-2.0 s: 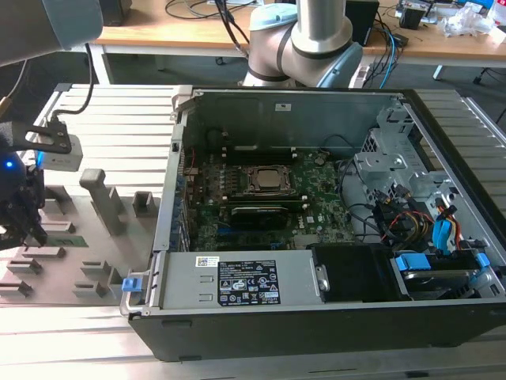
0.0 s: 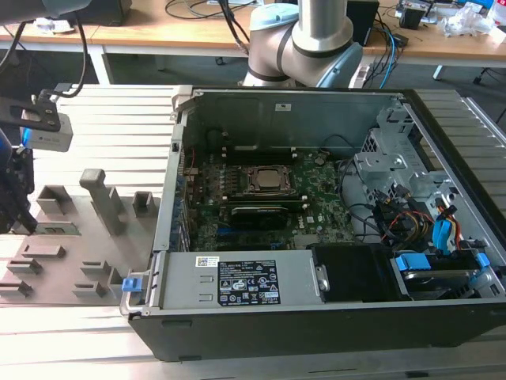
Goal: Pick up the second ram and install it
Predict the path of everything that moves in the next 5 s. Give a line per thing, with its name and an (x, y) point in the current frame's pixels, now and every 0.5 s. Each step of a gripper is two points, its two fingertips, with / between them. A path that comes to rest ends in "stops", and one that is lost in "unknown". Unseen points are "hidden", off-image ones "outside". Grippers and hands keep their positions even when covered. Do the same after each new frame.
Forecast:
green RAM stick: (32, 228) (28, 225) (25, 221) (21, 217) (16, 211) (11, 206) (7, 200) (3, 192) (1, 183) (0, 175) (0, 169)
gripper: (37, 240)/(36, 242) (34, 236)/(33, 239) (32, 234)/(31, 236) (28, 230)/(27, 232) (24, 224)/(22, 227) (20, 221)/(19, 223) (16, 215)/(15, 218) (12, 210)/(10, 212) (5, 201)/(3, 204) outside outside

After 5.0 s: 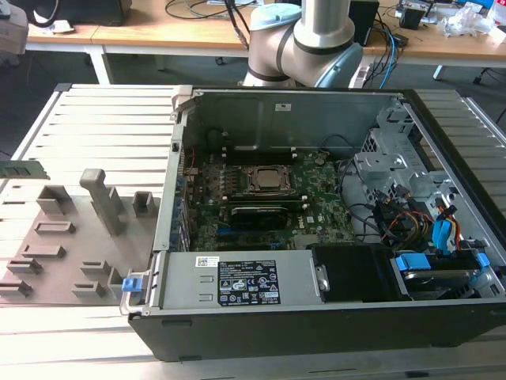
green RAM stick: (0, 169) (17, 169) (34, 169) (51, 168) (67, 168) (84, 168) (100, 167) (116, 167) (135, 167) (150, 167) (163, 166)
gripper: outside (4, 187)/(3, 190) (33, 187)/(31, 189) (58, 186)/(57, 188) (81, 185)/(80, 188) (96, 185)/(95, 187) (115, 184)/(114, 187) (126, 184)/(126, 186) (142, 183)/(142, 186) (156, 183)/(155, 185) (166, 183)/(166, 185)

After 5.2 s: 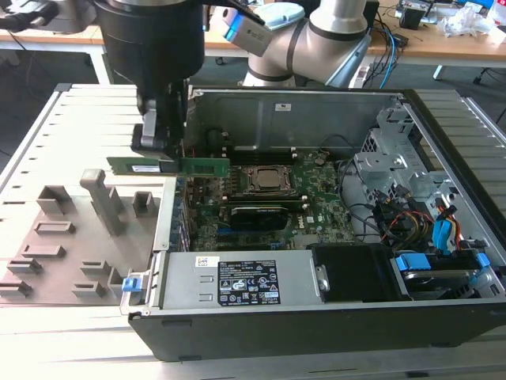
green RAM stick: (168, 166) (183, 166) (197, 166) (217, 164) (240, 162) (251, 152) (260, 142) (269, 135) (278, 127) (289, 136) (295, 142)
gripper: (174, 182)/(174, 185) (186, 182)/(186, 184) (201, 181)/(201, 184) (217, 180)/(216, 183) (237, 178)/(237, 181) (252, 171)/(252, 174) (258, 155)/(258, 157) (263, 143)/(263, 145) (277, 140)/(277, 142) (287, 146)/(287, 148) (295, 154)/(295, 156)

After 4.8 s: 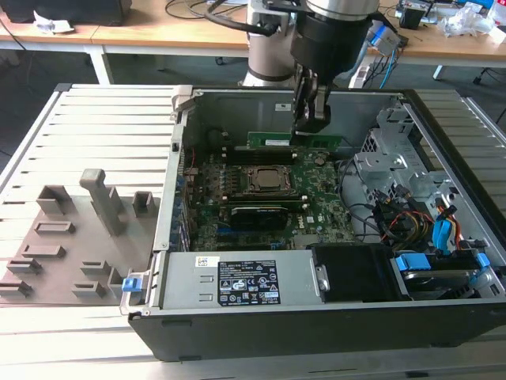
green RAM stick: (294, 141) (296, 144) (296, 146) (296, 148) (295, 151) (295, 155) (294, 159) (293, 161) (291, 168) (288, 172) (284, 172)
gripper: (293, 151)/(293, 153) (295, 154)/(295, 156) (295, 154)/(295, 156) (294, 157)/(294, 159) (294, 160)/(294, 162) (293, 164)/(293, 165) (292, 168)/(292, 170) (292, 170)/(292, 171) (291, 176)/(291, 178) (290, 182)/(290, 183) (289, 185)/(289, 187)

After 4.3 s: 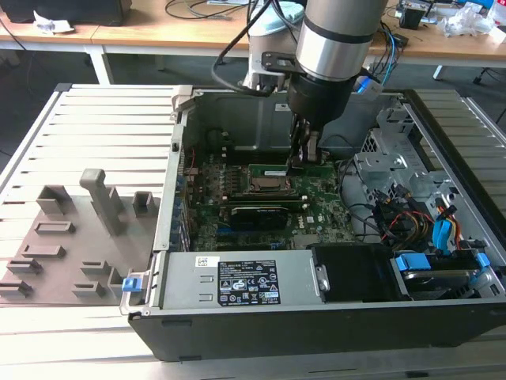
green RAM stick: (290, 172) (286, 172) (281, 172) (277, 172) (271, 173) (263, 174) (262, 177) (262, 181) (262, 184) (263, 187) (264, 189)
gripper: (290, 179)/(290, 181) (289, 184)/(289, 186) (289, 187)/(289, 188) (287, 185)/(287, 187) (270, 179)/(270, 181) (262, 181)/(262, 182) (262, 183)/(262, 185) (261, 186)/(261, 188) (261, 191)/(261, 193) (261, 194)/(261, 196) (260, 197)/(260, 198)

